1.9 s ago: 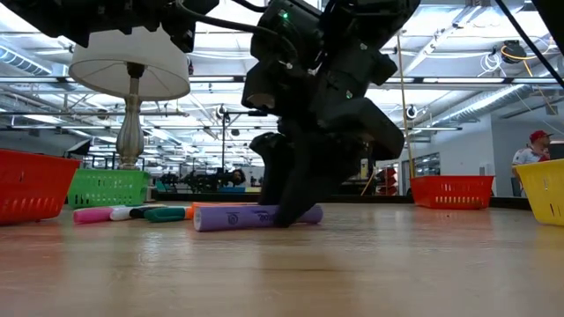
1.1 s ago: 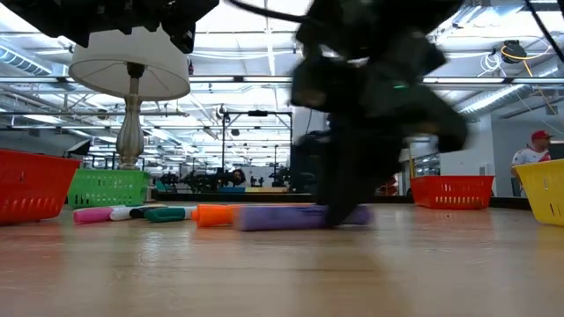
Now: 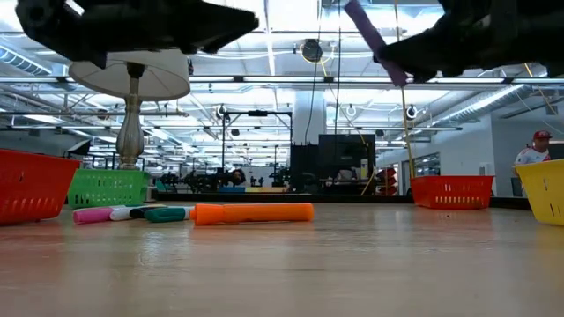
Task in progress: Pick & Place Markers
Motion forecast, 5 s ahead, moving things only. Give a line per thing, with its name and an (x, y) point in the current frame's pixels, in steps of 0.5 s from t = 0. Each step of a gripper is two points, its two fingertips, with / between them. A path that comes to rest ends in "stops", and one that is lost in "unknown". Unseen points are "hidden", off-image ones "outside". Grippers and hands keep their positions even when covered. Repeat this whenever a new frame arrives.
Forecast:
purple highlighter: (376, 42) (384, 39) (384, 34) (382, 31) (371, 27) (373, 22) (373, 21) (374, 21) (242, 35) (111, 50) (17, 69)
robot's left gripper: (257, 20)/(253, 16) (330, 9)/outside (327, 29)/(337, 14) (331, 22)/outside (374, 24)/outside (376, 24)/outside (378, 16)/(385, 2) (380, 9)/(383, 5) (333, 22)/(336, 19) (172, 81)/(173, 77) outside
robot's right gripper: (377, 55)/(375, 57) (385, 52)/(383, 55) (385, 47)/(383, 50) (381, 44)/(379, 47) (367, 41)/(365, 44) (369, 34)/(366, 38) (369, 34)/(366, 37) (370, 39)/(366, 45) (368, 73)/(368, 81) (392, 66)/(394, 76) (395, 66)/(396, 77)

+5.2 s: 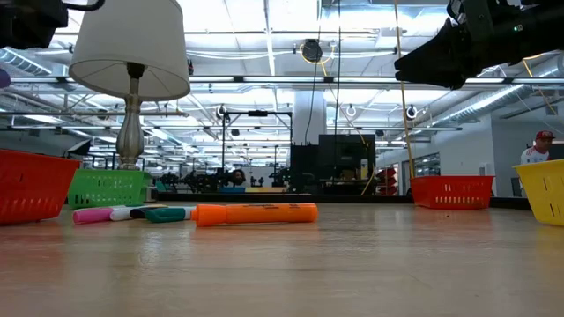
orange highlighter: (256, 214) (256, 214) (256, 214) (256, 214) (256, 214) (269, 214) (302, 126) (320, 47) (324, 18) (329, 10) (332, 5)
robot's left gripper: outside outside (166, 31)/(169, 15) (237, 3)/outside (220, 20)/(211, 4) (217, 26)/(208, 11) (225, 42)/(219, 31) (265, 38)/(265, 21) (329, 14)/(335, 1) (329, 3)/outside outside
robot's right gripper: (395, 66)/(396, 77) (395, 66)/(396, 77) (353, 63)/(349, 74) (292, 185)/(279, 179) (294, 233)/(283, 227) (332, 266)/(328, 263) (345, 155)/(343, 153) (325, 42)/(325, 43) (325, 29)/(325, 30) (327, 12)/(327, 14) (327, 10)/(327, 11)

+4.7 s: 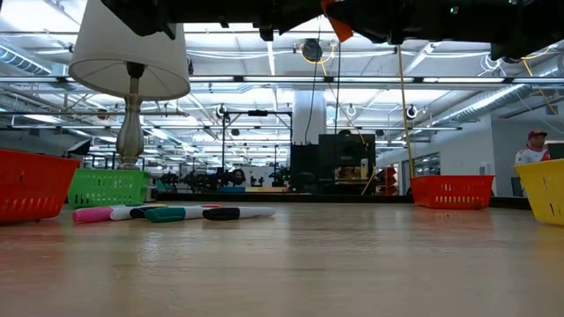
orange highlighter: (331, 5) (332, 4) (246, 7) (157, 11) (87, 30) (4, 78) hidden hidden hidden hidden hidden
robot's left gripper: (329, 3)/outside outside outside outside (96, 49)/(97, 40) outside outside (110, 138)/(127, 124) (148, 185)/(163, 183) (110, 194)/(123, 197) (114, 195)/(128, 197)
robot's right gripper: (327, 10)/(327, 12) (327, 11)/(327, 13) (332, 72)/(334, 77) (353, 45)/(352, 56) (359, 38)/(356, 50) (359, 35)/(356, 48) stops

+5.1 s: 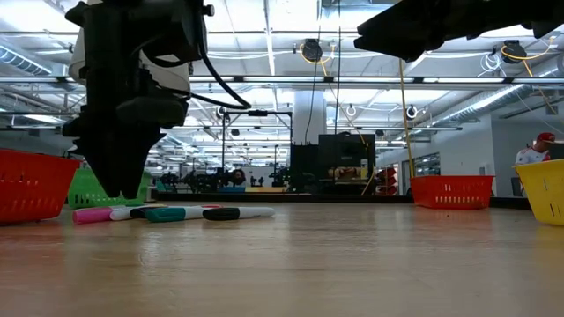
white-barrelled marker: (130, 209) (130, 209) (127, 209) (127, 209) (156, 167) (229, 63) (290, 1) (299, 1) (299, 1) (299, 2) (337, 3)
robot's left gripper: (114, 195)/(128, 197) (110, 203)/(123, 207) (109, 218)/(122, 223) (109, 221)/(112, 222) (134, 187)/(136, 187) (244, 37)/(245, 34) outside outside outside outside outside
robot's right gripper: (358, 32)/(356, 45) (358, 31)/(356, 44) (358, 31)/(356, 45) (358, 31)/(356, 44) (358, 32)/(356, 44) (358, 31)/(356, 45) (342, 4)/(337, 22) outside/(295, 13) outside/(290, 9) outside (300, 7)/(299, 9)

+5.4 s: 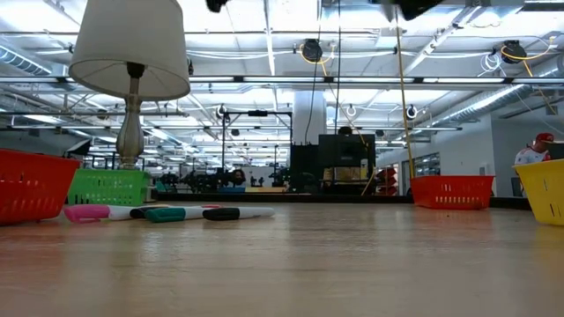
pink-capped marker: (107, 213) (107, 213) (107, 213) (107, 213) (107, 213) (114, 213) (149, 215) (183, 217) (186, 217) (187, 217) (195, 200)
green-capped marker: (182, 214) (182, 214) (182, 214) (182, 214) (182, 214) (186, 214) (202, 215) (218, 216) (218, 216) (226, 215) (239, 215)
black-capped marker: (146, 212) (146, 212) (146, 212) (146, 212) (146, 212) (150, 212) (167, 212) (185, 211) (185, 211) (195, 211) (210, 212)
yellow-capped marker: (148, 210) (148, 210) (148, 210) (148, 210) (148, 210) (150, 210) (162, 210) (175, 210) (175, 210) (169, 210) (160, 211)
robot's left gripper: outside (260, 16)/outside (260, 15)/outside (260, 15)/outside (237, 69)/(244, 47) (130, 169)/(143, 162) (98, 202)/(110, 207) (110, 211)/(111, 217) (189, 175)/(167, 175) (190, 191)/(171, 195) (185, 225)/(165, 233)

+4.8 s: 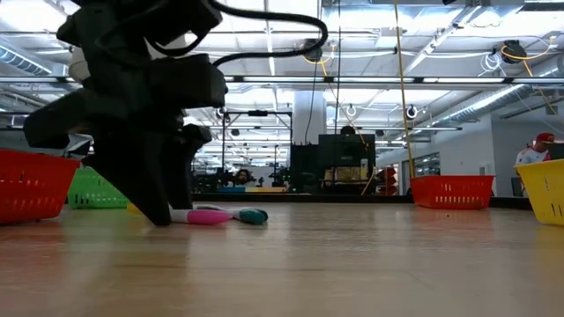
pink-capped marker: (188, 217) (207, 175) (226, 133) (291, 1) (324, 2) (320, 1) (316, 1) stops
robot's left gripper: (189, 216)/(166, 224) (185, 229)/(173, 234) (218, 145)/(216, 145) outside outside outside outside outside outside outside outside
robot's right gripper: outside outside outside/(398, 8) outside/(377, 1) outside outside outside outside outside outside outside

